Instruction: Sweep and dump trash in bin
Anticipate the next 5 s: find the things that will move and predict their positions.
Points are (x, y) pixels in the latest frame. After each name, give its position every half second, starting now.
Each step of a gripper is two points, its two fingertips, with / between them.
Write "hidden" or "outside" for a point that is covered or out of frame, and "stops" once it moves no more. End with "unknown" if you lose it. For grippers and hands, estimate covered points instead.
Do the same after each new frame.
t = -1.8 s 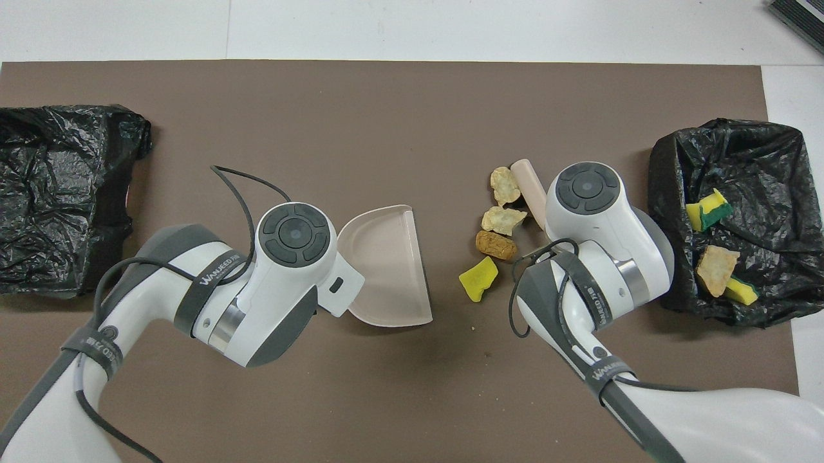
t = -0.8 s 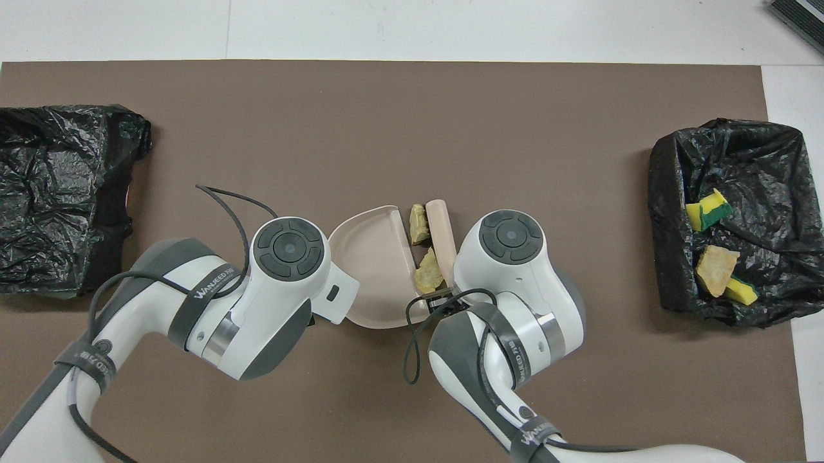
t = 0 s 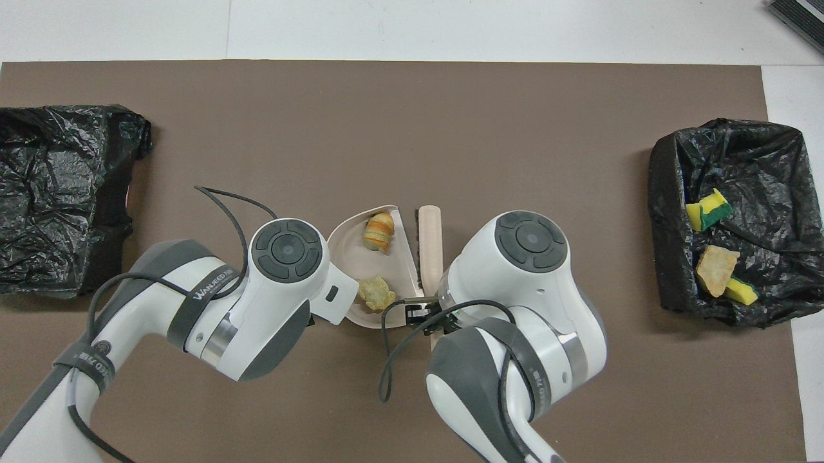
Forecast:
beige dustpan: (366, 270) (369, 275) (375, 287) (375, 290) (372, 290) (369, 287) (367, 282) (365, 280) (364, 278) (359, 276) (347, 268)
beige hand brush: (434, 295) (489, 320) (519, 357) (475, 363) (432, 357) (471, 352) (510, 336) (510, 324) (466, 327) (432, 335) (434, 338)
small striped croissant: (379, 232) (382, 235) (387, 246) (387, 249) (385, 250) (383, 246) (379, 240) (378, 238) (376, 236) (374, 234) (367, 227)
pale bread piece: (376, 293) (380, 298) (382, 309) (378, 311) (367, 310) (364, 305) (361, 301) (360, 299) (356, 297) (350, 294) (337, 285)
brown oval nugget: hidden (484, 273) (484, 273) (479, 271) (469, 268) (470, 266) (474, 259) (469, 259) (424, 275) (390, 281) (376, 275)
yellow sponge piece: hidden (478, 305) (478, 305) (449, 307) (396, 314) (395, 316) (395, 309) (394, 307) (388, 308) (380, 308) (363, 302)
robot's left gripper: (298, 299)/(294, 283) (304, 304)/(300, 288) (307, 316)/(303, 299) (306, 317)/(302, 301) (303, 317)/(300, 300) (302, 313)/(298, 297) (302, 312)/(297, 296) (302, 311)/(297, 295) (300, 309)/(294, 294) (297, 308)/(291, 292) (278, 289)/(275, 273)
robot's right gripper: (442, 328)/(428, 328) (493, 354)/(478, 350) (537, 395)/(523, 392) (480, 395)/(467, 394) (426, 392)/(413, 391) (488, 389)/(473, 391) (532, 366)/(517, 368) (544, 342)/(530, 344) (486, 355)/(474, 359) (439, 364)/(426, 367) (452, 369)/(438, 373)

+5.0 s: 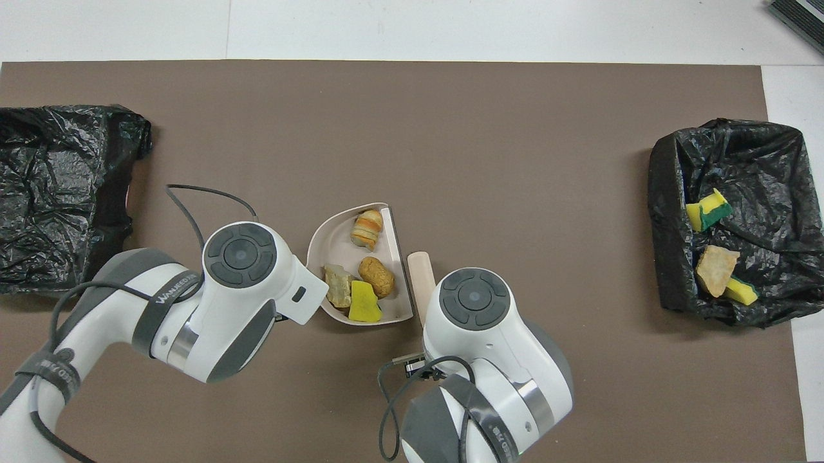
beige dustpan: (348, 269) (297, 228) (183, 191) (72, 185) (6, 174) (2, 182) (2, 170) hidden hidden (45, 169) (203, 141)
beige hand brush: (434, 338) (435, 341) (394, 370) (387, 370) stops
small striped croissant: (367, 228) (324, 186) (209, 149) (97, 142) (12, 129) (3, 139) (3, 146) (23, 180) (30, 190) hidden hidden
pale bread piece: (337, 286) (288, 245) (175, 216) (91, 215) hidden hidden hidden (55, 176) (55, 176) hidden hidden
brown oval nugget: (376, 275) (329, 237) (219, 203) (107, 197) (23, 189) (11, 205) (34, 206) (71, 195) (81, 192) hidden hidden
yellow sponge piece: (363, 302) (312, 264) (207, 235) (98, 232) (16, 225) (1, 240) hidden (3, 230) (5, 236) (5, 238) hidden
robot's left gripper: (279, 289)/(276, 273) (223, 246)/(221, 229) (99, 223)/(94, 205) outside outside outside outside outside outside outside (132, 195)/(118, 178)
robot's right gripper: (452, 369)/(438, 372) (449, 377)/(435, 379) (404, 405)/(390, 406) (410, 411)/(382, 412) (436, 381)/(382, 381) (518, 306)/(456, 312) (643, 245)/(578, 256) (735, 228)/(664, 233) (805, 227)/(734, 232) (801, 229)/(728, 231) (799, 231)/(727, 233)

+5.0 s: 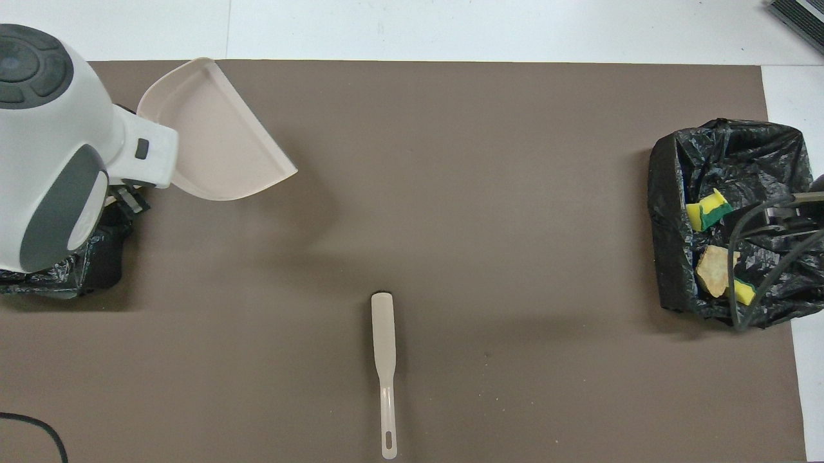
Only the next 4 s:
beige dustpan: (202, 141) (308, 133) (343, 130) (363, 128) (371, 150) (376, 158) stops
robot's left gripper: (131, 195)/(117, 178) (284, 203)/(266, 197) (361, 194)/(344, 194) (370, 188)/(353, 188) (375, 208)/(359, 207) (381, 211)/(359, 211) (376, 198)/(335, 198) (275, 176)/(219, 170) (139, 187)/(69, 177)

